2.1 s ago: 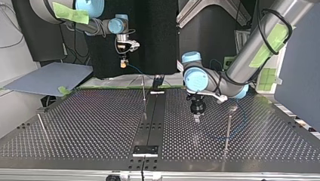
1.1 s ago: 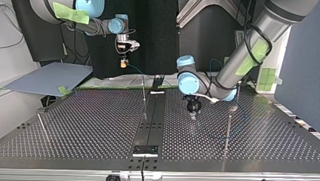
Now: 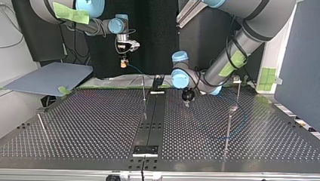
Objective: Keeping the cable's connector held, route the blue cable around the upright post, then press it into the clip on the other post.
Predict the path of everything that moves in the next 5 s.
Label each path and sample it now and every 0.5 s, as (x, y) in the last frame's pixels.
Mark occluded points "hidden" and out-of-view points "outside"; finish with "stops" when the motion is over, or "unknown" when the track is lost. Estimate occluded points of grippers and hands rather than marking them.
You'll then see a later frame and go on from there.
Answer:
robot's left gripper: (189, 102) (189, 101) (186, 92) (184, 90) (182, 91) (180, 93) (179, 89) (176, 88) (172, 82) (167, 79) (166, 78)

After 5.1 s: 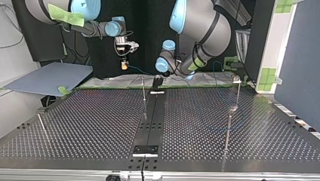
robot's left gripper: (165, 77) (163, 75) (158, 73) (153, 71) (151, 70) (150, 70) (150, 70) (151, 71) (153, 70) (156, 69) (156, 67)

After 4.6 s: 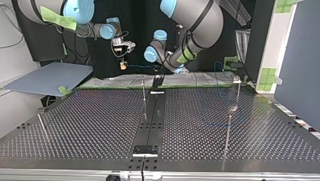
robot's left gripper: (156, 70) (156, 67) (153, 70) (151, 69) (150, 71) (149, 73) (148, 77) (150, 77) (150, 77) (150, 78) (150, 82)
robot's right gripper: (124, 66) (122, 65) (121, 65) (118, 68) (117, 68) (116, 70) (114, 73) (115, 74) (114, 75) stops

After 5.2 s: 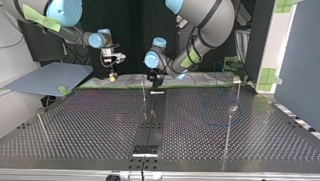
blue cable with connector: (198, 99) (197, 100) (196, 101) (196, 102) (195, 103) (194, 103) (193, 103) (193, 101) (193, 100) stops
robot's left gripper: (150, 83) (151, 86) (152, 88) (154, 91) (154, 92) (153, 94) (154, 92) (155, 87) (153, 78) (149, 75) (147, 76)
robot's right gripper: (114, 78) (112, 81) (110, 83) (108, 86) (105, 89) (102, 91) stops

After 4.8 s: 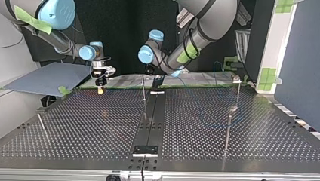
robot's left gripper: (148, 76) (147, 76) (146, 77) (139, 74) (139, 74) (142, 71) (143, 72) (145, 71) (145, 72) (148, 68) (153, 62)

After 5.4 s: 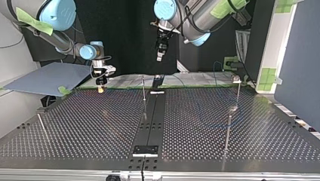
blue cable with connector: (192, 98) (191, 98) (187, 98) (183, 99) stops
robot's left gripper: (158, 57) (165, 49) stops
robot's right gripper: (102, 89) (101, 89) (95, 90) (88, 97) (85, 101) stops

